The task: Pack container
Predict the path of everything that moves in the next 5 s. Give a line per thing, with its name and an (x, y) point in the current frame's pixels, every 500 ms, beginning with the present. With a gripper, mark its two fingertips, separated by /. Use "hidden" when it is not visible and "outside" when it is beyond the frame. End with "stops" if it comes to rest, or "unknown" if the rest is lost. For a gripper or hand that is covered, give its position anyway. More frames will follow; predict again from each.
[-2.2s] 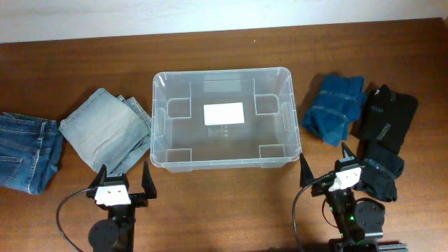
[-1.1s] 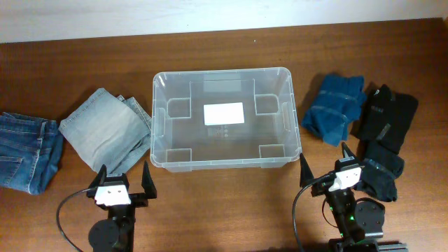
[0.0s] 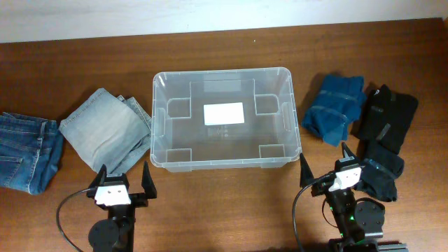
robot's right gripper: (303, 154)/(338, 145) (303, 154)/(338, 145) (303, 154)/(338, 145) (303, 154)/(338, 145) (303, 154)/(338, 145) (305, 151)/(338, 144) (326, 128)/(362, 130) (359, 73)/(393, 90) (363, 77)/(393, 96) (344, 98)/(370, 115) (337, 98)/(360, 115)

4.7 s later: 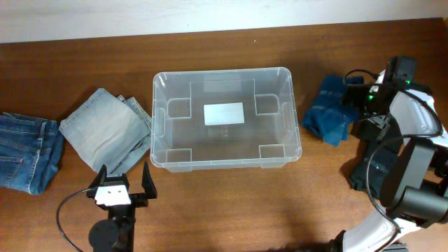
blue taped cloth bundle: (334, 109) (334, 109) (334, 109) (334, 109) (334, 110) (328, 93) (280, 98) (203, 118) (200, 116) (196, 120) (194, 122)
robot's right gripper: (339, 100)/(364, 117) (337, 97)/(360, 114) (337, 95)/(359, 113) (334, 103)/(346, 114) (339, 107)/(342, 110) (353, 86)/(354, 87) (263, 88)/(265, 88) (205, 113)/(207, 112) (202, 110)/(203, 110) (196, 113)/(198, 113) (193, 122)/(195, 122)

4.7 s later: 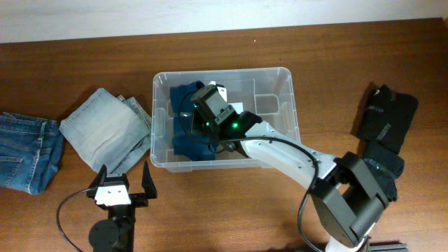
robot's right gripper: (195, 118)/(197, 119) (193, 122)/(195, 122) (192, 120)/(193, 121) (190, 125)/(192, 125) (180, 126)/(201, 128) (188, 131)/(214, 130) (199, 111)/(231, 108) (286, 93)/(323, 101) (390, 109)/(423, 134) (407, 113)/(435, 137) (403, 98)/(431, 115)

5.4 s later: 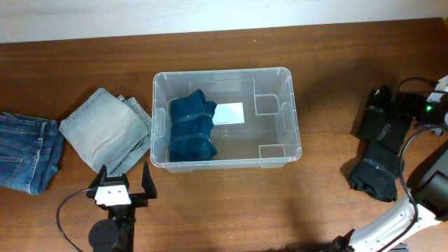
black taped cloth bundle: (388, 118) (387, 118) (387, 118) (388, 116) (389, 114) (333, 99) (278, 83) (249, 97) (251, 118) (256, 119) (260, 120)
robot's right gripper: (395, 106)/(421, 121) (392, 110)/(409, 122) (389, 114)/(406, 129) (390, 116)/(397, 123) (397, 104)/(400, 108) (369, 63)/(373, 65) (278, 71)/(281, 72) (249, 84)/(250, 84) (250, 106)/(251, 106) (258, 113)/(259, 113) (259, 111)/(274, 111)

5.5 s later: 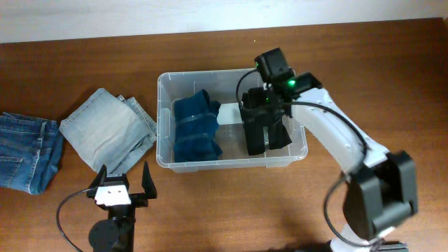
small dark grey cloth bundle: hidden hidden hidden (377, 174) (377, 174) (376, 174) (375, 174) (373, 167) (367, 138) (320, 94) (252, 82)
robot's right gripper: (256, 100)/(283, 95) (286, 101)/(315, 100) (382, 123)/(410, 142) (398, 166)/(414, 190) (381, 176)/(396, 204) (379, 172)/(395, 201) (375, 176)/(385, 196) (375, 173)/(378, 181) (377, 147)/(378, 150) (336, 90)/(338, 91) (251, 86)/(253, 87)

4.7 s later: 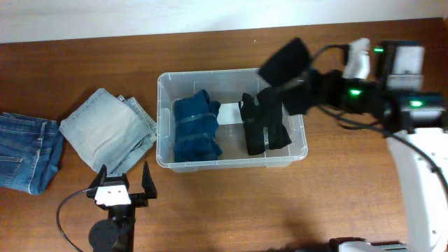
small dark grey cloth bundle: (292, 77) (225, 85) (225, 98) (225, 111) (228, 120) (230, 125) (233, 127) stops
robot's right gripper: (299, 85)/(301, 85) (233, 92)/(236, 93) (229, 101)/(231, 102) (232, 115)/(233, 116) (232, 125)/(234, 126) (233, 128)/(236, 129) (220, 129)/(250, 134) (227, 121)/(258, 117) (234, 115)/(245, 112) (238, 129)/(243, 128) (227, 104)/(233, 102)

